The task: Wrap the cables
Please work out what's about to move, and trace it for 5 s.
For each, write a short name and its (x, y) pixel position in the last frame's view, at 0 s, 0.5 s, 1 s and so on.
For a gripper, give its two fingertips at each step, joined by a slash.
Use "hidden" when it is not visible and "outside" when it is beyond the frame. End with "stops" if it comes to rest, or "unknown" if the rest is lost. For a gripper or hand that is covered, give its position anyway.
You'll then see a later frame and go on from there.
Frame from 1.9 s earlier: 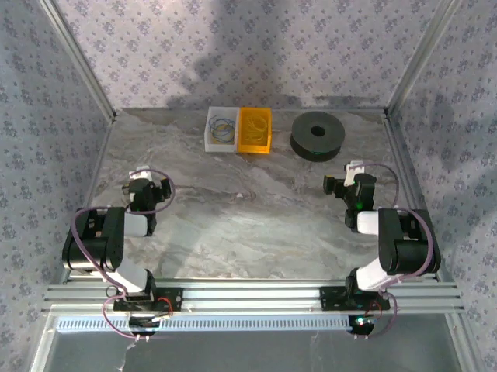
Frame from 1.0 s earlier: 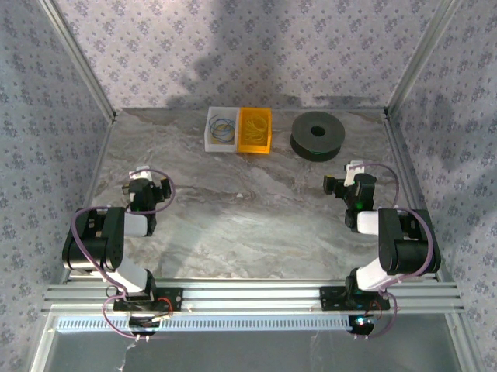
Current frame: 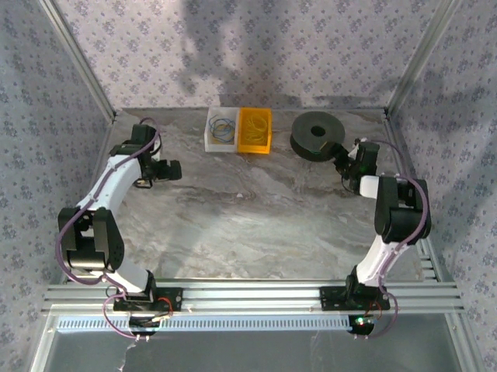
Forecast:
dark gray spool: (318, 136) (318, 136) (318, 129) (302, 160) (273, 188) (251, 204) stops
robot's left gripper: (148, 179)/(175, 175) (152, 184)/(180, 182) (154, 184)/(182, 182) (156, 184)/(184, 182) (155, 183)/(183, 181) (154, 184)/(182, 182) (154, 184)/(182, 182) (154, 184)/(182, 182) (155, 184)/(183, 182) stops
robot's right gripper: (324, 147)/(337, 161) (328, 137)/(334, 148) (331, 130)/(332, 130) (316, 156)/(317, 157) (276, 189)/(276, 190) (265, 194)/(266, 194) (266, 195)/(276, 197) (257, 139)/(279, 134) (243, 124)/(262, 119) (243, 120)/(257, 115) (244, 121)/(254, 118)

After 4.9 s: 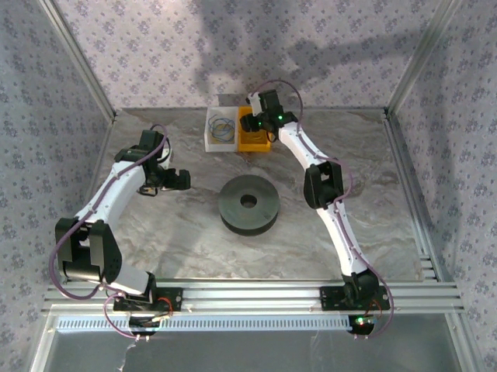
yellow cable: (256, 129) (256, 129) (256, 129) (255, 125) (253, 121) (239, 129) (229, 134) (226, 133) (227, 132) (239, 134) (250, 137)
robot's left gripper: (157, 187)/(184, 185) (157, 188)/(185, 187) (157, 189)/(185, 187) (157, 190)/(185, 188) (165, 177)/(192, 177) (196, 147)/(213, 148) (213, 143)/(222, 143) (216, 143)/(223, 143) (219, 143)/(219, 143) (202, 147)/(202, 147) (162, 152)/(162, 151)
robot's right gripper: (244, 122)/(254, 119) (247, 124)/(255, 122) (251, 126)/(251, 126) (251, 108)/(251, 108) (250, 110)/(250, 110) (243, 125)/(244, 125) (237, 124)/(238, 124) (232, 126)/(232, 126) (231, 127)/(231, 127) (269, 122)/(269, 122) (302, 127)/(303, 127)

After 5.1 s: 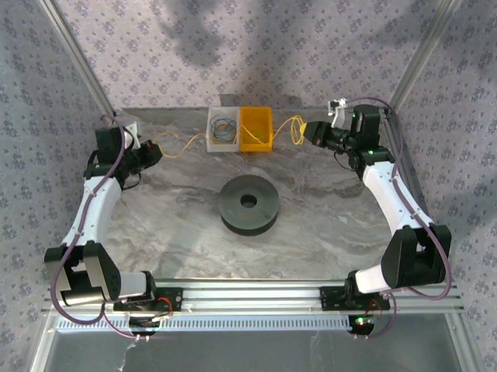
yellow cable: (252, 137) (250, 139) (247, 141) (243, 143) (246, 143) (246, 143) (244, 143) (242, 142) (243, 143) (245, 144) (248, 140)
robot's left gripper: (159, 151)/(160, 151) (189, 140)/(189, 140) (195, 141)/(195, 141) stops
robot's right gripper: (302, 128)/(302, 128) (253, 140)/(253, 140) (253, 147)/(261, 144) (290, 140)/(302, 137) (293, 150)/(301, 154) (279, 150)/(285, 154) (275, 147)/(279, 150) (268, 148)/(270, 149) (273, 146)/(273, 146) (285, 144)/(285, 144) (288, 146)/(291, 149)

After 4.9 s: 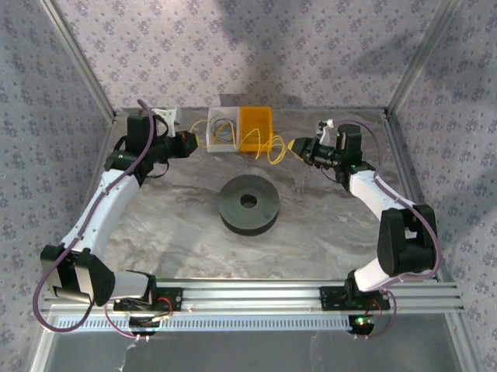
yellow cable: (248, 139) (245, 144) (246, 143) (247, 141) (249, 141) (258, 142) (267, 148) (240, 157) (148, 150) (197, 124) (224, 128)
robot's left gripper: (197, 140)/(197, 140) (197, 140)/(197, 140) (197, 140)/(197, 140) (197, 140)/(197, 140) (197, 140)/(197, 140) (197, 142)/(197, 142) (185, 141)/(185, 141) (148, 142)/(148, 142) (108, 140)/(108, 139) (134, 118)/(134, 118) (163, 94)/(163, 94)
robot's right gripper: (289, 145)/(291, 148) (283, 152)/(287, 155) (282, 154)/(286, 158) (283, 153)/(285, 155) (284, 153)/(284, 154) (307, 150)/(307, 150) (333, 157)/(334, 157) (355, 167)/(356, 168) (371, 172)/(371, 172) (324, 163)/(327, 165) (297, 161)/(303, 163)

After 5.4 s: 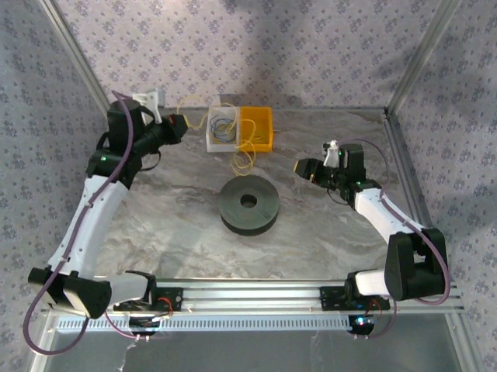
yellow cable: (231, 133) (254, 140) (277, 147) (284, 151) (287, 152) (286, 151) (286, 150) (285, 152) (279, 152) (261, 152) (233, 160)
robot's left gripper: (185, 119)/(186, 119) (212, 127)/(213, 127) (232, 119)/(233, 119) (236, 124)/(236, 124) (238, 125)/(238, 125) (238, 126)/(238, 126) (239, 125)/(239, 125) (240, 127)/(240, 127) (239, 135)/(239, 135) (166, 120)/(167, 120) (87, 141)/(87, 140)
robot's right gripper: (295, 166)/(304, 171) (301, 175)/(311, 180) (313, 183)/(323, 190) (312, 191)/(320, 200) (306, 193)/(312, 202) (303, 192)/(309, 201) (301, 192)/(305, 200) (302, 192)/(304, 196) (310, 189)/(311, 189) (346, 174)/(346, 174) (381, 182)/(381, 182)

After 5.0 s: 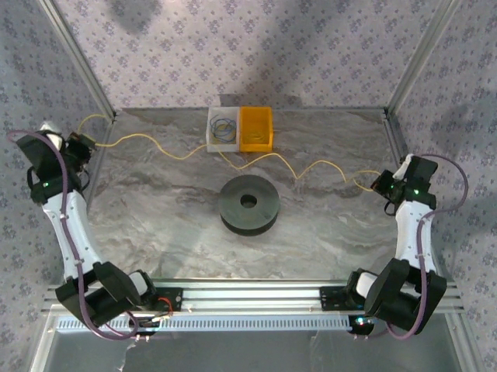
dark gray spool: (248, 205) (248, 205) (248, 205) (248, 205) (248, 205) (250, 202) (251, 199) stops
yellow cable: (233, 160) (221, 164) (215, 163) (220, 176) (232, 197) (251, 197) (271, 192) (291, 187) (291, 177) (290, 181) (284, 157)
robot's left gripper: (88, 140)/(88, 140) (43, 139)/(44, 138) (24, 138)/(24, 138) (108, 125)/(108, 125) (157, 134)/(157, 134) (150, 110)/(151, 110) (164, 109)/(165, 109) (177, 122)/(178, 122) (172, 120)/(172, 120) (170, 122)/(170, 121) (161, 119)/(161, 119)
robot's right gripper: (381, 182)/(381, 182) (402, 193)/(403, 193) (416, 200)/(417, 200) (391, 187)/(391, 187) (369, 189)/(370, 189) (369, 152)/(369, 152) (371, 147)/(375, 148) (323, 151)/(345, 150) (221, 148)/(235, 132) (211, 148)/(221, 137) (224, 143)/(225, 142)

